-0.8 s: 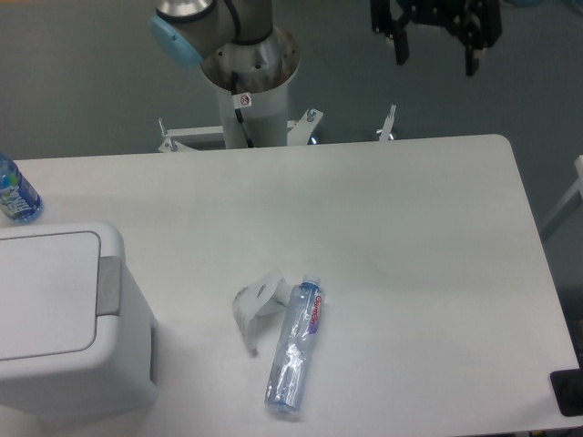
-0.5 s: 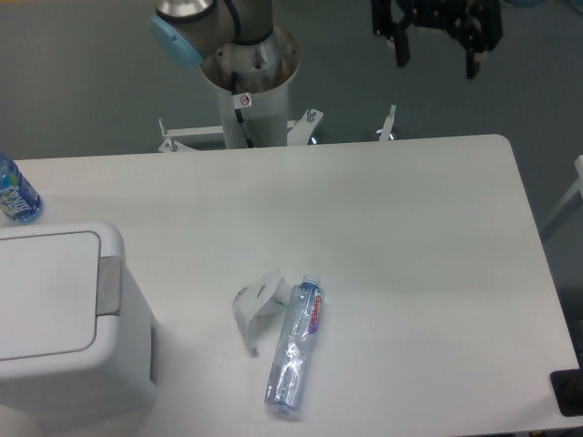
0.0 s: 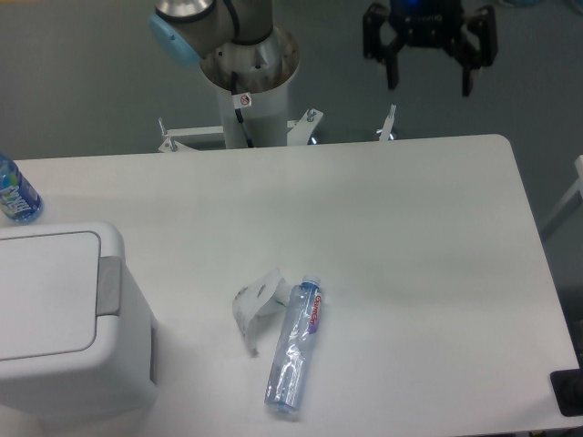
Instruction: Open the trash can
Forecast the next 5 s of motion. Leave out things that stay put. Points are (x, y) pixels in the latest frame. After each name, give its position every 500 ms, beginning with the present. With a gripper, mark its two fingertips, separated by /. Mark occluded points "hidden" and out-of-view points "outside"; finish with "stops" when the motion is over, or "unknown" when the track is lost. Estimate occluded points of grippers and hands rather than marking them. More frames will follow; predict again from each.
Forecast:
clear plastic bottle: (295, 347) (295, 347) (295, 347) (295, 347) (295, 347) (295, 347) (295, 347) (295, 347) (299, 342) (303, 336) (304, 334)
gripper: (462, 89)/(394, 82) (419, 153)/(346, 166) (311, 213)/(239, 222) (235, 246)/(160, 249) (202, 269)/(127, 268) (194, 274)/(119, 272) (191, 279)/(117, 277) (186, 280)/(112, 278) (185, 284)/(112, 282) stops

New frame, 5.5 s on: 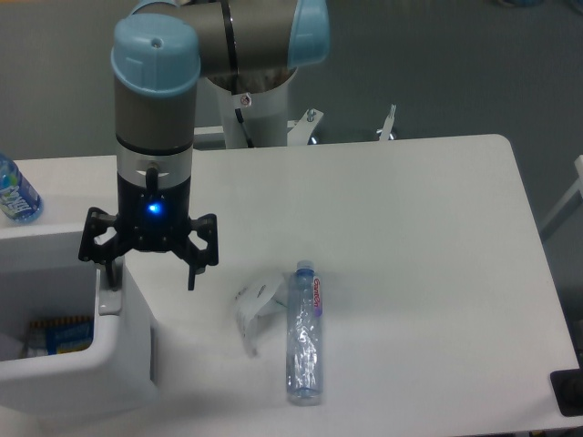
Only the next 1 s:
gripper: (187, 285)/(114, 283) (188, 283)/(110, 280) (337, 253)/(265, 268)

